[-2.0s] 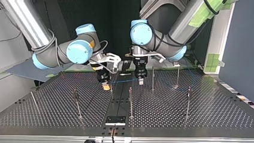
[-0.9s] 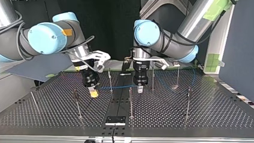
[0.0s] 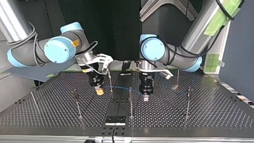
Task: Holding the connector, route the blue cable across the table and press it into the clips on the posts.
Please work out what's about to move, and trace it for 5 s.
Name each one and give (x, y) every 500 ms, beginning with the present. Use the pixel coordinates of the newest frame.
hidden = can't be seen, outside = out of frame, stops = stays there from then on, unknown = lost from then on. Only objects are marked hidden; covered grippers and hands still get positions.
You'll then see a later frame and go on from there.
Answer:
blue cable with connector: (160, 81) (155, 82) (152, 82) (151, 82) (151, 81) (150, 80) stops
robot's left gripper: (146, 100) (147, 107) (148, 107) (148, 103) (146, 93) (143, 84) (136, 80) (122, 77) (116, 79) (114, 85) (116, 97)
robot's right gripper: (102, 89) (95, 95) (91, 97) (89, 97) stops

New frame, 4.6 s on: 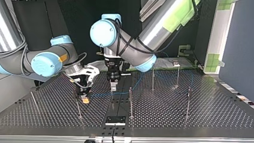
robot's left gripper: (115, 87) (116, 98) (116, 97) (117, 97) (117, 91) (115, 89) (117, 97) (119, 100) (119, 99) (119, 99) (121, 90)

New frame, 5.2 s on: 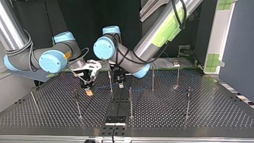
blue cable with connector: (150, 79) (150, 77) (150, 76) (149, 76) (149, 76) (148, 76) (148, 76) (147, 76) (146, 77) (145, 78) (144, 78)
robot's left gripper: (121, 87) (120, 80) (121, 76) (122, 65) (120, 70) (122, 75) (119, 74) (118, 74) (119, 78) (119, 86) (118, 84)
robot's right gripper: (92, 89) (93, 80) (95, 72) (96, 65) (94, 64) (91, 68) (90, 69) (88, 70) (86, 73) (83, 78) (81, 80)

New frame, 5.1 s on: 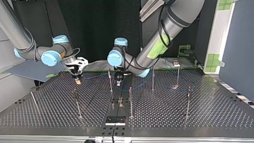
robot's left gripper: (119, 83) (118, 78) (115, 67) (102, 63) (102, 61) (102, 61) (97, 63) (95, 71) (99, 77) stops

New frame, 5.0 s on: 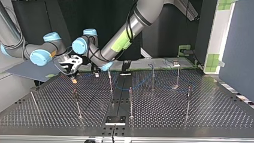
blue cable with connector: (141, 78) (137, 79) (134, 80) (133, 80) (132, 81) (130, 81) stops
robot's left gripper: (97, 76) (93, 81) (88, 85) (87, 85) (85, 94) (92, 103) (94, 104) (93, 99) (91, 92) (85, 90) (90, 91)
robot's right gripper: (77, 79) (68, 86) (56, 91) (57, 92) (59, 92) (56, 95) (52, 97) stops

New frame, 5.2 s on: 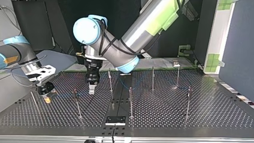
robot's left gripper: (92, 90) (85, 85) (95, 79) (100, 72) (105, 67) (109, 62) (114, 56) (119, 50) (124, 44) (129, 38) (135, 32)

